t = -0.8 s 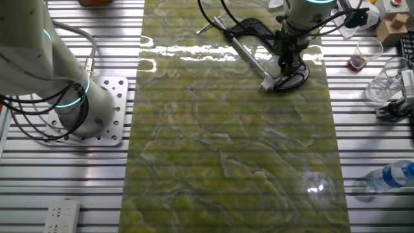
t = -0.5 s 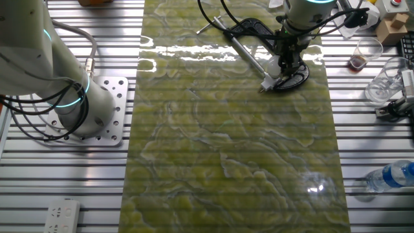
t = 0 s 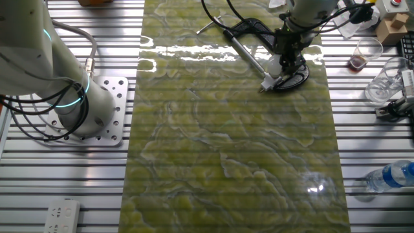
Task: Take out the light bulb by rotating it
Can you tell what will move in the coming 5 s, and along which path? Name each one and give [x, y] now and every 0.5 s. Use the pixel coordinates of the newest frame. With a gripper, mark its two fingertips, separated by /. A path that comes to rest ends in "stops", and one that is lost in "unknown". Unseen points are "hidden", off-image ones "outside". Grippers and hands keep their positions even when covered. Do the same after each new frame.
white light bulb: [276, 67] [277, 66] [278, 65] [283, 58] [283, 54] [281, 53] [280, 56] [279, 57] [278, 58] [276, 59] [269, 54]
gripper: [277, 63]/[282, 75] [276, 63]/[283, 75] [277, 61]/[284, 73] [282, 55]/[289, 67] [281, 49]/[287, 61] [281, 50]/[287, 62] [280, 53]/[286, 64] stops

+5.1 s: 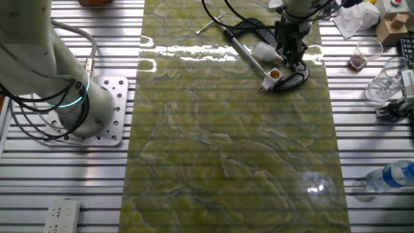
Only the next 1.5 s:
gripper: [279, 51]/[288, 66] [280, 51]/[289, 66] [286, 53]/[291, 61] [290, 51]/[290, 51]

